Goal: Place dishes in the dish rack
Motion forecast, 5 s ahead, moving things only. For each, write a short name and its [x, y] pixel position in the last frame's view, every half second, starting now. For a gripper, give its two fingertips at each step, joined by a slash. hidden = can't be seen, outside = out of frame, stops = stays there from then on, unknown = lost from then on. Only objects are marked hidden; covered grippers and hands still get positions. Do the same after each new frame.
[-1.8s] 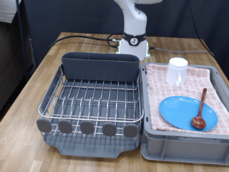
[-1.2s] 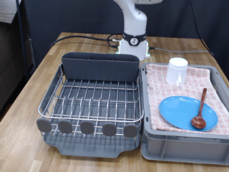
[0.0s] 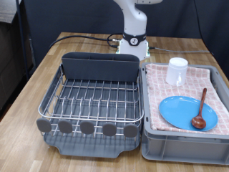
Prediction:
brown wooden spoon: [200, 110] [200, 110] [200, 110] [200, 110] [200, 110] [200, 110] [200, 110] [200, 110] [200, 110] [200, 110] [197, 106]
gripper: outside [189, 13]/[220, 16] [192, 33]/[221, 37] [198, 43]/[228, 50] [202, 62]/outside [197, 78]/[225, 85] [193, 88]/[220, 94] [190, 94]/[216, 102] [186, 100]/[211, 108] [188, 104]/[205, 110] [194, 108]/[197, 109]

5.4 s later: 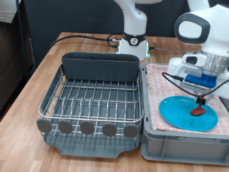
brown wooden spoon: [201, 101] [193, 88] [184, 75] [176, 62] [166, 49] [158, 40] [146, 37] [137, 36] [133, 39] [129, 44] [127, 46]
gripper: [198, 102]/[201, 103] [198, 83]/[200, 83] [191, 71]/[193, 72] [177, 62]/[178, 63] [164, 49]/[165, 50] [159, 43]/[159, 44] [145, 39]/[145, 40] [136, 37]/[136, 38] [133, 40]/[133, 41] [129, 46]/[129, 47] [127, 48]/[127, 49]

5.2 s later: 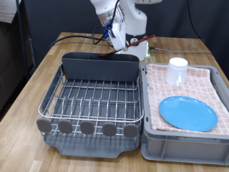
brown wooden spoon: [126, 47] [122, 48] [118, 59] stops
gripper: [126, 49]/[126, 50] [122, 50]/[122, 51] [118, 49]/[118, 52] [113, 45]/[112, 54] [121, 38]/[125, 48] [140, 33]/[154, 41] [145, 35]/[163, 42] [160, 43]/[182, 51] [167, 60]/[191, 65] [161, 78]/[183, 79] [161, 83]/[183, 83]

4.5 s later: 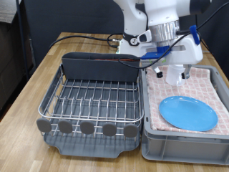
blue plate: [188, 114] [188, 114] [188, 114] [188, 114] [188, 114] [188, 114] [188, 114] [193, 114] [198, 114] stops
gripper: [161, 78]/[183, 79] [161, 83]/[183, 83] [162, 87]/[185, 86] [162, 93]/[184, 92] [161, 96]/[183, 96] [162, 99]/[184, 99] [163, 100]/[185, 100] [167, 100]/[182, 100] [175, 100]/[176, 100] [175, 100]/[176, 100] [173, 100]/[174, 100]

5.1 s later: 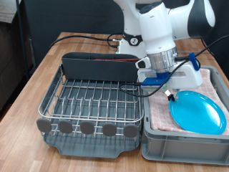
blue plate: [198, 113] [196, 110] [189, 105] [185, 91] [181, 82] [160, 72] [127, 59] [100, 50] [82, 46] [64, 43] [67, 53]
gripper: [173, 100]/[173, 100] [170, 96]/[171, 96] [167, 87]/[167, 87] [164, 71]/[164, 72] [162, 60]/[163, 60] [147, 54]/[147, 55] [114, 36]/[115, 36] [86, 25]/[87, 25] [72, 20]/[73, 21] [57, 19]/[58, 20] [61, 29]/[62, 30]

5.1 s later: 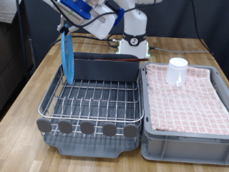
blue plate: [68, 54] [64, 65] [63, 72] [62, 78] [64, 84] [67, 89] [62, 90] [60, 91] stops
gripper: [61, 33]/[62, 33] [61, 45]/[61, 45] [59, 53]/[60, 53] [59, 60]/[59, 60] [59, 66]/[60, 67] [61, 70]/[62, 70] [61, 70]/[75, 76] [65, 68]/[91, 73] [65, 45]/[92, 51] [71, 32]/[99, 38] [98, 33]/[125, 42]

